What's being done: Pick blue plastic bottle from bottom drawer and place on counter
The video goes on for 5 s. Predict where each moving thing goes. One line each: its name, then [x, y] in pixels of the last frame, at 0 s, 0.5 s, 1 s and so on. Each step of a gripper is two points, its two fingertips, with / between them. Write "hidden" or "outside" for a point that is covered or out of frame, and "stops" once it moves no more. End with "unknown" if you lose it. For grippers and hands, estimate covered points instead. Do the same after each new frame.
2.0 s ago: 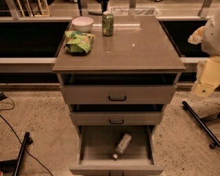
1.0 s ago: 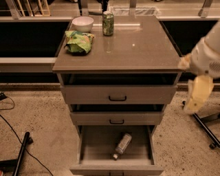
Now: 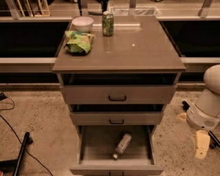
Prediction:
robot gripper: [177, 119]/[199, 158] [166, 125]/[187, 162] [159, 131]/[180, 165] [153, 136]/[174, 168] [141, 136]/[162, 167] [130, 133]/[151, 165] [128, 134]/[150, 165] [121, 137]/[143, 164] [117, 142]/[137, 168] [116, 141]/[134, 167] [120, 135]/[133, 162]

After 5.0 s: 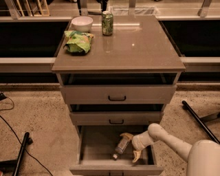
clear plastic bottle with white cap: [123, 145] [123, 145] [123, 145] [123, 145] [122, 145] [122, 145] [122, 144] [123, 144] [127, 145] [133, 150] [150, 154]
robot gripper: [120, 135]/[133, 162] [119, 135]/[131, 159] [117, 137]/[126, 156] [115, 138]/[123, 154] [113, 138]/[122, 154] [114, 139]/[122, 154] [114, 142]/[121, 154] [117, 142]/[122, 153] [121, 141]/[126, 154] [128, 146]/[133, 160] [144, 149]/[149, 166]

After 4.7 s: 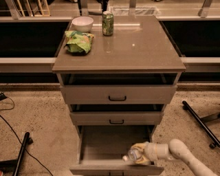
clear plastic bottle with white cap: [137, 152] [156, 155] [163, 154] [163, 145] [165, 126] [167, 101] [168, 76] [165, 59] [153, 55] [141, 52] [134, 51]
robot gripper: [131, 148]/[136, 163] [150, 150]/[156, 167] [156, 148]/[162, 167] [155, 141]/[162, 159] [155, 124]/[164, 140] [155, 99]/[165, 116] [156, 73]/[166, 91] [153, 54]/[163, 73] [144, 49]/[150, 68] [134, 44]/[138, 63] [128, 42]/[130, 62]

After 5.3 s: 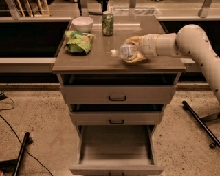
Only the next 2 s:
clear plastic bottle with white cap: [130, 51] [129, 48] [126, 43] [126, 39] [126, 34]
robot gripper: [124, 42]/[126, 62] [124, 40]/[125, 60] [131, 23]/[125, 66] [133, 25]/[128, 65] [142, 29]/[136, 61]

